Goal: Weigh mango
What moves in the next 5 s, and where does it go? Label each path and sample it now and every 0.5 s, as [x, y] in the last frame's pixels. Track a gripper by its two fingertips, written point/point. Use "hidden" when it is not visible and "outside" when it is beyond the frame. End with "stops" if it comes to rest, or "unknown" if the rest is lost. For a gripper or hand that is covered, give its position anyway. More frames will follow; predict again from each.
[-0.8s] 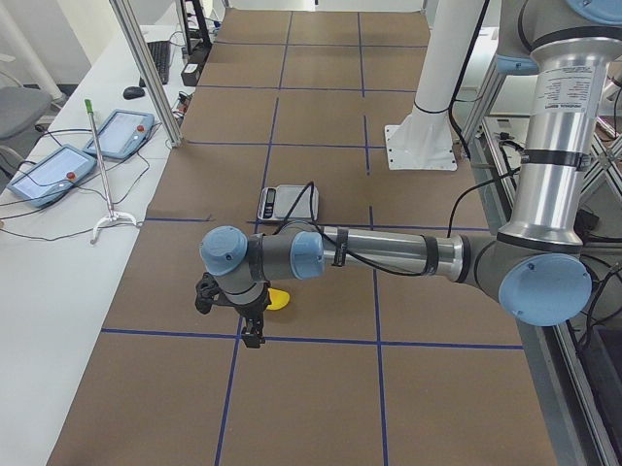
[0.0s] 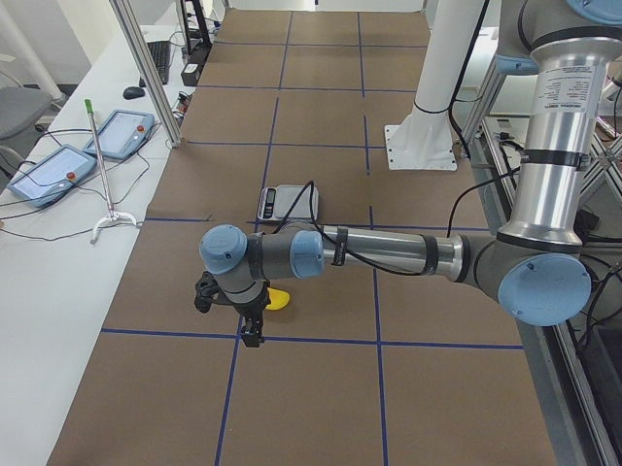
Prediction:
yellow mango: [269, 298] [269, 298] [269, 298] [269, 297] [269, 296] [269, 295] [279, 257] [290, 216] [294, 200] stops
black robot gripper: [252, 346]/[255, 325] [246, 331]/[249, 312] [241, 317]/[244, 299] [245, 312]/[248, 295] [252, 310]/[256, 292] [260, 308]/[263, 290] [274, 269]/[276, 252] [288, 227]/[289, 212] [296, 210]/[296, 195] stops

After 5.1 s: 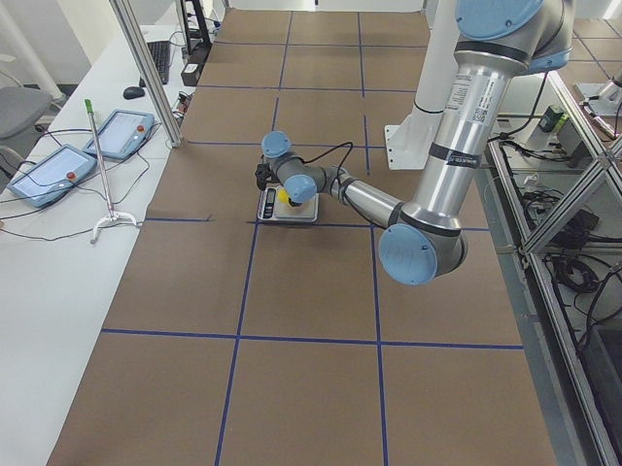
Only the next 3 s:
black robot gripper: [295, 206]/[296, 191] [292, 208]/[293, 192] [286, 209]/[287, 193] [279, 220]/[281, 204] [273, 276]/[275, 258] [266, 331]/[269, 312] [269, 358]/[271, 337]

